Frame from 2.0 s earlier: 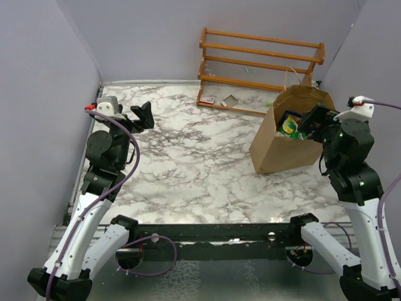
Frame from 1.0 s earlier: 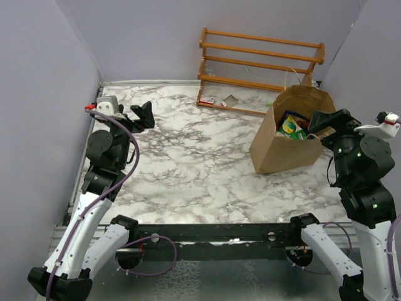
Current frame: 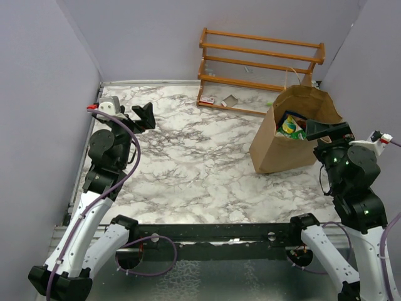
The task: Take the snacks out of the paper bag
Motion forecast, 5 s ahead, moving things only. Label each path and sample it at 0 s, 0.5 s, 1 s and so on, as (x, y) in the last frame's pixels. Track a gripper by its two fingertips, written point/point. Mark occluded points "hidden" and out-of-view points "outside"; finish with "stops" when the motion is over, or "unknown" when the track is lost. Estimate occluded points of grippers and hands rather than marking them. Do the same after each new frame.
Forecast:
brown paper bag: (293, 130) (293, 130) (293, 130) (292, 132) (297, 154) (287, 156) (236, 146) (230, 154) (233, 153) (240, 151) (249, 150)
green and yellow snack packet: (291, 129) (291, 129) (291, 127) (290, 127) hidden hidden (232, 148) (225, 163) (230, 159) (234, 153) (241, 152)
blue Kettle chip bag: (293, 121) (293, 121) (293, 120) (296, 122) hidden hidden (238, 139) (218, 151) (230, 146) (241, 141) (248, 139)
robot's left gripper: (125, 105)/(150, 103) (125, 105)/(151, 103) (126, 106)/(152, 103) (126, 106)/(152, 103) (127, 106)/(152, 103) (127, 106)/(153, 104) (129, 106)/(154, 104) (150, 111)/(172, 110) (172, 127)/(188, 125) (189, 134)/(201, 134) (207, 140)/(219, 140)
robot's right gripper: (310, 120)/(320, 138) (311, 114)/(315, 125) (312, 118)/(312, 120) (325, 116)/(325, 116) (324, 106)/(324, 106) (288, 103)/(288, 103) (256, 112)/(256, 112) (251, 117)/(251, 117) (260, 110)/(260, 110) (272, 104)/(272, 103) (283, 94)/(284, 94)

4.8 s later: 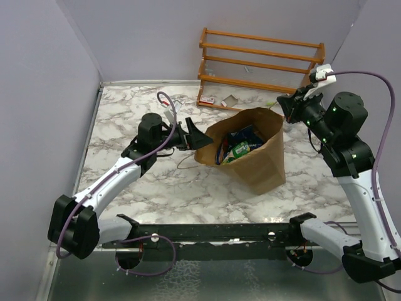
brown paper bag: (246, 149) (252, 150) (251, 158) (249, 163) (249, 164) (249, 165) (249, 165) (249, 165) (250, 165) (254, 163) (263, 158)
green and yellow snack packet: (237, 152) (247, 150) (247, 160) (246, 167) (243, 169) (241, 171) (243, 171) (248, 171) (246, 170) (250, 168) (261, 163)
blue Kettle chip bag: (244, 140) (254, 137) (254, 145) (250, 150) (245, 152) (239, 153) (241, 153) (248, 154) (248, 154) (254, 151) (258, 145)
robot's left gripper: (201, 140)/(213, 140) (205, 139)/(218, 140) (194, 136)/(210, 138) (204, 141)/(218, 147) (225, 161)/(240, 170) (220, 161)/(234, 168) (238, 174)/(248, 181) (230, 167)/(245, 179) (188, 165)/(207, 169) (210, 178)/(217, 177) (245, 173)/(250, 173)
robot's right gripper: (280, 97)/(280, 97) (278, 99)/(278, 99) (254, 117)/(254, 117) (254, 119)/(254, 119) (257, 126)/(257, 126) (247, 141)/(247, 141) (256, 140)/(256, 140) (270, 139)/(271, 139) (271, 131)/(271, 131) (271, 119)/(271, 119) (267, 99)/(267, 99)

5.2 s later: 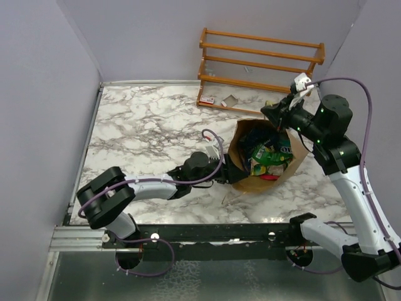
brown paper bag: (266, 156) (260, 162) (261, 162) (261, 162) (262, 161) (261, 158) stops
green and yellow snack packet: (266, 161) (259, 167) hidden hidden hidden (262, 166) (259, 165) (245, 158) (221, 142) (172, 132) (143, 157)
blue Kettle chip bag: (259, 142) (251, 155) hidden hidden hidden hidden (261, 152) (260, 154) stops
robot's left gripper: (239, 173)/(247, 175) (216, 169)/(230, 178) (247, 178)/(254, 183) (257, 169)/(269, 178) (257, 159)/(270, 170) (258, 162)/(260, 164) (250, 162)/(250, 162) (236, 157)/(236, 157) (207, 142)/(208, 143) (157, 133)/(158, 133) (135, 153)/(135, 153)
robot's right gripper: (261, 109)/(261, 109) (259, 122)/(259, 121) (262, 120)/(262, 119) (262, 119)/(262, 119) (263, 120)/(263, 120) (263, 121)/(263, 121) (265, 121)/(265, 121) stops

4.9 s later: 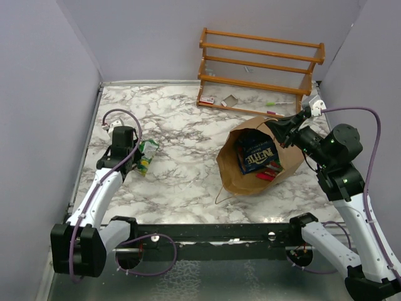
green and yellow snack packet: (143, 156) (139, 163) (136, 165) stops
blue Kettle chip bag: (258, 155) (258, 155) (258, 155) (258, 155) (258, 155) (258, 155) (258, 155) (258, 155) (256, 154) (251, 154) (232, 146)
robot's left gripper: (136, 152)/(136, 152) (133, 157)/(134, 157) (140, 150)/(154, 139) (204, 142)/(217, 151) (247, 161)/(257, 175) (247, 154)/(254, 163) (245, 149)/(256, 161) (248, 153)/(249, 154) (245, 154)/(246, 154) (239, 159)/(239, 160) (220, 155)/(221, 155)

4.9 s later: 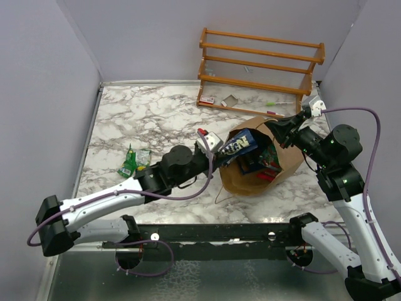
blue Kettle chip bag: (237, 147) (210, 144) (166, 128) (136, 137) (135, 142) (142, 142) stops
robot's left gripper: (226, 156)/(226, 156) (197, 146)/(197, 146) (150, 134)/(150, 134) (118, 135)/(118, 135) (133, 146)/(133, 146) (142, 143)/(159, 143) (197, 147)/(214, 157) (237, 164)/(247, 177) (245, 155)/(250, 166) (247, 139)/(256, 155) (256, 135)/(260, 142)

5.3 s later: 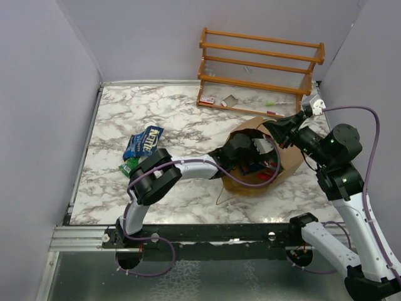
blue Kettle chip bag: (256, 149) (254, 150) (236, 155) (168, 117) (141, 127) (127, 136) (130, 140) stops
robot's left gripper: (258, 141)/(258, 141) (243, 148)/(243, 148) (218, 151)/(218, 152) (158, 126)/(158, 126) (113, 117)/(114, 117) (133, 135)/(133, 135) (136, 134)/(152, 137) (161, 119)/(179, 123) (219, 164)/(232, 171) (240, 171)/(250, 171) (244, 178)/(257, 176)

